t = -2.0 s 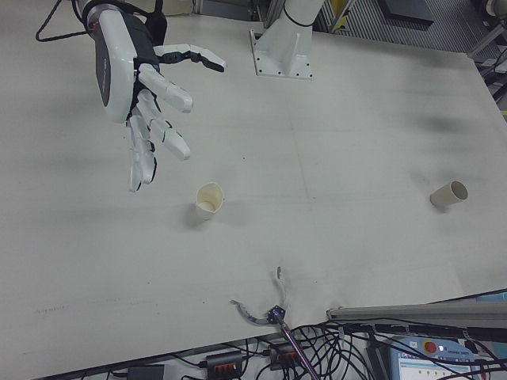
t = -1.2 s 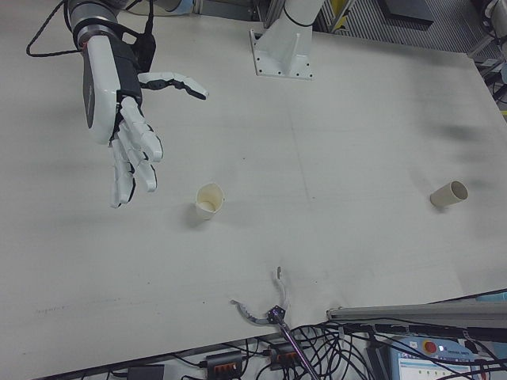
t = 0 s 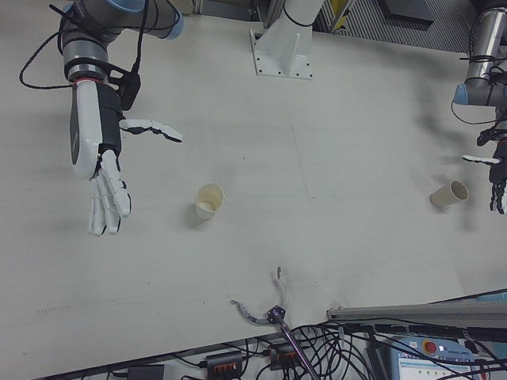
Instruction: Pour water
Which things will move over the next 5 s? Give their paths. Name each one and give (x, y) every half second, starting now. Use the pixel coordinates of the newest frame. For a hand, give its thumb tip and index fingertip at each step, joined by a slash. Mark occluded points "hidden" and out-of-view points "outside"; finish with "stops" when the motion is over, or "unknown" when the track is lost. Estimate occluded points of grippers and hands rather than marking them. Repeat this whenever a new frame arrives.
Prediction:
beige paper cup: (448, 194) (448, 194) (448, 194) (448, 194) (448, 194) (447, 193) (445, 192) (446, 190) (451, 188) (471, 182) (471, 176)
left robot hand: (183, 139)/(127, 215) (181, 144)/(127, 220) (181, 146)/(129, 222) (182, 148)/(131, 223) (183, 149)/(133, 224) (184, 149)/(134, 224) (185, 148)/(134, 224) (184, 149)/(133, 225) (184, 150)/(134, 226) (186, 150)/(136, 226) (185, 161)/(141, 232)
right robot hand: (463, 158)/(504, 211) (455, 163)/(493, 217) (449, 167)/(482, 219) (444, 171)/(472, 220) (438, 175)/(462, 221) (432, 175)/(450, 215) (426, 175)/(437, 207) (425, 179)/(439, 203) (428, 182)/(444, 199) (450, 179)/(464, 193) (449, 174)/(462, 186)

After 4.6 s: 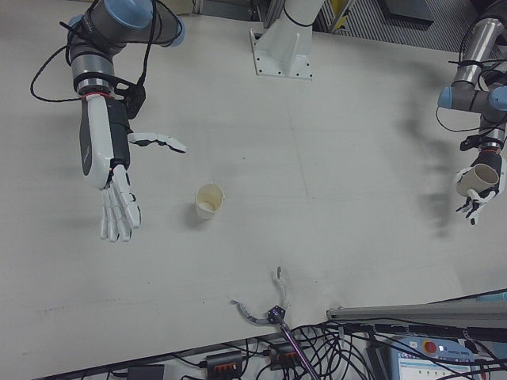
beige paper cup: (477, 180) (469, 174) (461, 168) stops
left robot hand: (187, 150)/(137, 226) (184, 165)/(142, 235) (182, 179)/(149, 242) (194, 179)/(171, 236) (206, 180)/(192, 231) (210, 179)/(200, 229) (210, 178)/(202, 227) (211, 178)/(204, 227) (211, 181)/(198, 235) (212, 183)/(196, 242) (218, 184)/(206, 241)
right robot hand: (455, 178)/(469, 192) (447, 172)/(459, 184) (439, 166)/(451, 177) stops

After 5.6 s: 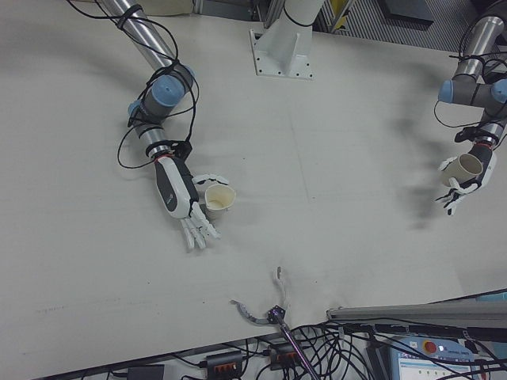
white paper cup: (219, 200) (221, 196) (223, 191) (224, 187) (226, 180) (240, 165) (288, 125) hidden hidden hidden (263, 135)
beige paper cup: (462, 170) (462, 170) (462, 170) (454, 168) (404, 158) (355, 148) (313, 137) hidden hidden hidden (436, 186)
left robot hand: (228, 183)/(219, 237) (225, 179)/(227, 232) (223, 176)/(235, 227) (220, 172)/(242, 222) (220, 166)/(248, 218) (232, 153)/(266, 204) (279, 117)/(322, 162) (305, 94)/(343, 137) (302, 94)/(336, 138) (282, 107)/(315, 154) (263, 121)/(293, 170)
right robot hand: (439, 169)/(451, 179) (439, 168)/(451, 179) (439, 168)/(451, 178) (432, 166)/(443, 177) (384, 156)/(391, 166) (337, 146)/(338, 157) (297, 138)/(291, 150) (295, 137)/(291, 148) (319, 146)/(318, 157) (357, 161)/(361, 173) (395, 176)/(403, 188)

